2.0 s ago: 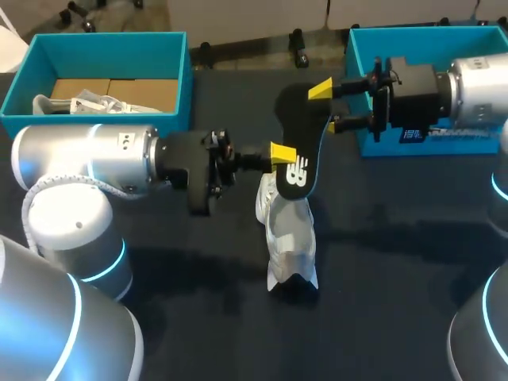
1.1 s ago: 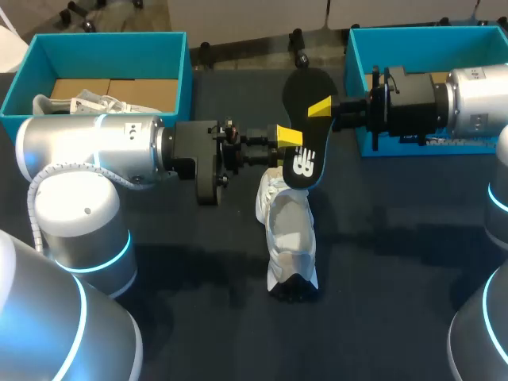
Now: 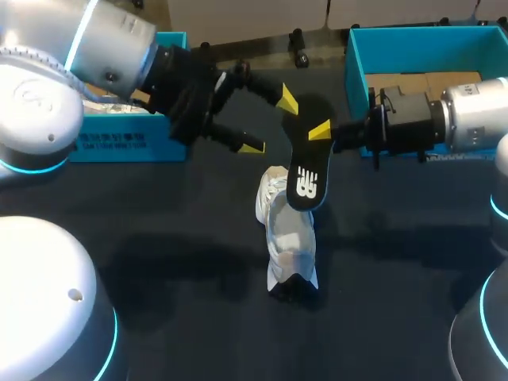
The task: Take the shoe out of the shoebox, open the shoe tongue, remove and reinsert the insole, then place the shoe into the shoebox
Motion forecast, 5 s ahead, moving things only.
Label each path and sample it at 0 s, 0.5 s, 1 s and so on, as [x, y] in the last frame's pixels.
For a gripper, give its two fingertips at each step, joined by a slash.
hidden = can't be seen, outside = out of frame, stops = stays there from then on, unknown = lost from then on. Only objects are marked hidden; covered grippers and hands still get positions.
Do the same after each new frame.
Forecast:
black insole with white logo: [309, 150] [309, 156] [309, 159] [301, 160] [294, 160] [293, 161] [292, 161] [292, 161] [297, 159] [306, 158] [310, 156]
robot's left gripper: [296, 111]/[265, 146] [305, 106]/[265, 139] [308, 100]/[262, 132] [302, 99]/[250, 126] [319, 93]/[265, 110] [329, 94]/[272, 105] [335, 96]/[278, 106] [337, 91]/[280, 104] [323, 84]/[266, 103] [303, 88]/[251, 112] [279, 101]/[237, 128]
robot's right gripper: [309, 139]/[309, 141] [310, 144]/[310, 146] [310, 149]/[310, 150] [301, 149]/[301, 150] [293, 149]/[294, 151] [293, 150]/[293, 151] [291, 149]/[291, 151] [292, 150]/[292, 152] [298, 147]/[299, 148] [309, 146]/[309, 148] [312, 143]/[313, 144]

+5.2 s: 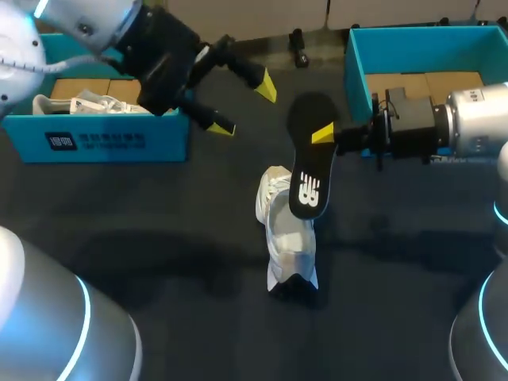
black insole with white logo: [311, 154] [310, 147] [310, 140] [298, 134] [285, 133] [279, 134] [276, 135] [274, 136] [271, 145] [266, 157] [263, 164]
robot's left gripper: [272, 99]/[235, 129] [245, 98]/[224, 137] [239, 97]/[230, 138] [240, 99]/[237, 140] [256, 106]/[255, 126] [268, 100]/[267, 122] [283, 101]/[282, 119] [285, 110]/[285, 113] [288, 117]/[288, 120] [280, 129]/[279, 132] [276, 140]/[276, 143]
robot's right gripper: [312, 141]/[313, 143] [314, 138]/[314, 139] [313, 126]/[313, 128] [299, 119]/[299, 121] [284, 120]/[285, 122] [278, 121]/[279, 122] [275, 121]/[275, 123] [274, 122]/[275, 124] [280, 120]/[288, 145] [307, 138]/[324, 167] [335, 137]/[354, 162]

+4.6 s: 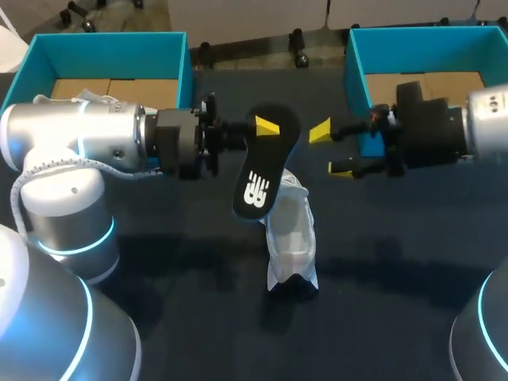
black insole with white logo: [265, 160] [263, 165] [262, 168] [263, 169] [257, 164] [251, 159] [244, 166] [240, 173] [236, 184] [239, 194] [242, 201]
robot's left gripper: [278, 133]/[278, 136] [276, 140]/[276, 143] [276, 140]/[276, 143] [276, 140]/[276, 143] [277, 145]/[277, 148] [269, 141]/[269, 144] [261, 154]/[261, 158] [258, 162]/[257, 166] [254, 176]/[254, 179] [259, 190]/[259, 193] [262, 196]/[262, 200]
robot's right gripper: [312, 141]/[330, 168] [338, 139]/[357, 163] [343, 142]/[361, 166] [343, 142]/[361, 166] [346, 164]/[366, 163] [340, 170]/[358, 158] [338, 182]/[351, 155] [339, 187]/[347, 153] [336, 201]/[341, 157] [333, 223]/[333, 179] [331, 232]/[331, 189]

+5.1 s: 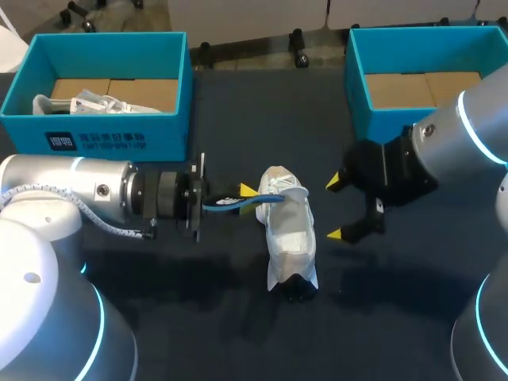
black insole with white logo: [243, 202] [246, 212] [244, 214] [241, 213] [248, 220] [254, 227] [259, 233] [259, 233] [260, 233] [268, 234] [278, 236]
robot's left gripper: [263, 199]/[263, 202] [264, 208]/[264, 211] [262, 210]/[262, 213] [259, 214]/[258, 217] [257, 235]/[256, 238] [269, 236]/[269, 239] [277, 231]/[277, 234] [276, 232]/[276, 235] [276, 232]/[276, 235] [285, 233]/[285, 236] [296, 234]/[296, 237]
robot's right gripper: [333, 236]/[331, 193] [321, 244]/[318, 201] [313, 241]/[310, 199] stops

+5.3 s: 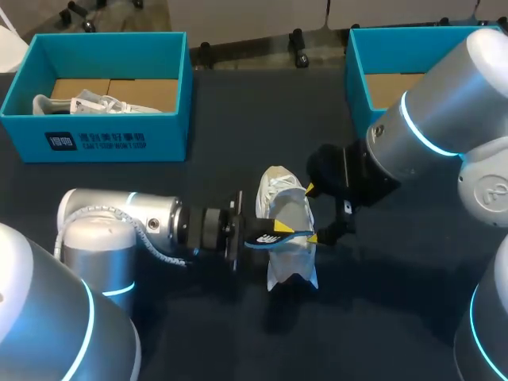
black insole with white logo: [279, 236] [283, 235] [288, 235] [289, 236] [288, 238] [288, 236] [287, 231] [288, 221] [288, 223] [288, 220] [289, 217]
robot's left gripper: [294, 233]/[293, 236] [297, 230]/[297, 233] [296, 230]/[296, 232] [300, 222]/[299, 238] [297, 219]/[295, 239] [286, 231]/[285, 239] [283, 234]/[283, 237] [286, 228]/[285, 230] [292, 221]/[290, 237] [286, 236]/[286, 239] [290, 231]/[290, 233]

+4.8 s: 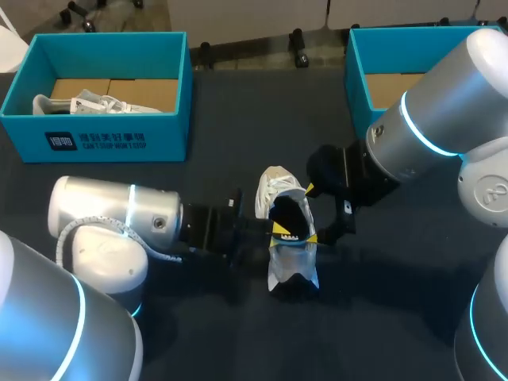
robot's left gripper: [288, 234]/[288, 237] [296, 225]/[294, 237] [288, 237]/[287, 240] [288, 230]/[288, 232] [291, 220]/[287, 243] [288, 240]/[288, 242] [287, 232]/[287, 233] [291, 226]/[287, 243] [289, 240]/[288, 242] [289, 237]/[286, 244] [293, 207]/[277, 243]

